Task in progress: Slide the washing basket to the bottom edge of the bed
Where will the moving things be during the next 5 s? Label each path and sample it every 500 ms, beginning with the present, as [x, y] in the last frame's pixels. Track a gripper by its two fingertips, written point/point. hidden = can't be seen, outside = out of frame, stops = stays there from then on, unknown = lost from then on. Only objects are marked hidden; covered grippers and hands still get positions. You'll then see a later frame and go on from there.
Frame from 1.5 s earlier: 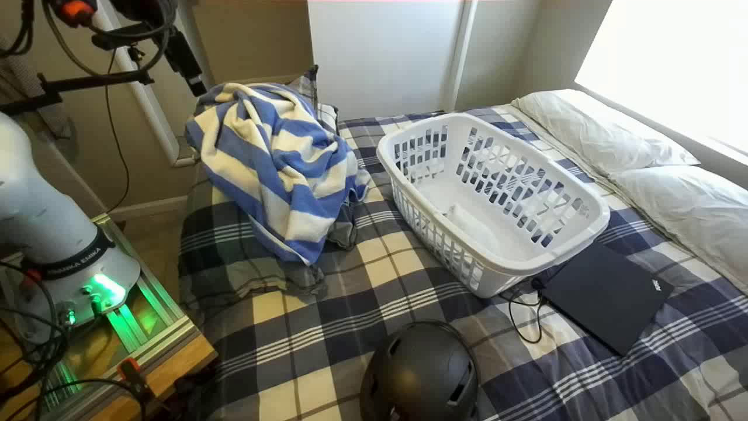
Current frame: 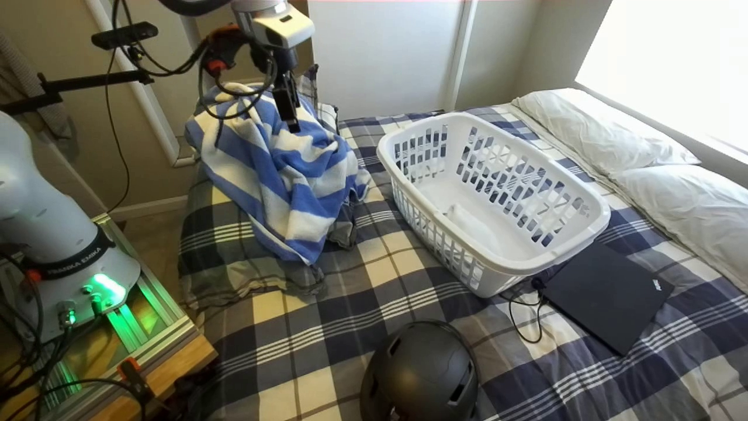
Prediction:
white plastic laundry basket: [490, 203] [490, 203] [490, 203] [490, 203] [490, 203] [490, 203] [491, 203] [493, 205] [492, 216] [484, 234] [468, 242]
black helmet: [420, 377] [420, 377] [420, 377] [420, 377] [420, 377] [420, 377] [420, 377] [420, 377] [419, 377] [414, 380] [400, 388]
gripper: [297, 132]/[298, 110] [355, 158]/[365, 135] [382, 176]/[401, 156] [386, 176]/[405, 157] [392, 194]/[416, 177] [405, 209]/[430, 192] [416, 214]/[435, 202] [423, 215]/[432, 210] [418, 225]/[428, 221] [397, 248]/[408, 245] [379, 250]/[391, 247]

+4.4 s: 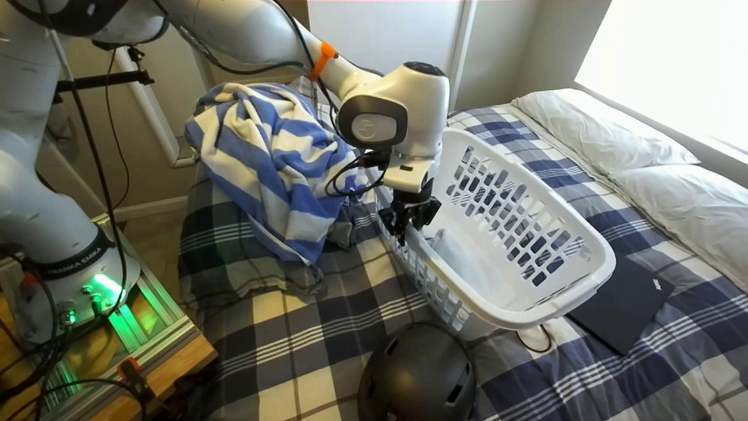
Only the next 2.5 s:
white plastic laundry basket: [487, 233] [470, 240] [458, 248] [453, 250] [449, 251] [445, 251]
black helmet: [417, 379] [402, 387] [389, 395] stops
gripper: [402, 245]/[412, 242] [382, 249]/[394, 247] [365, 257]/[377, 254] [354, 259]/[373, 256] [365, 226]/[405, 217] [384, 199]/[410, 182]

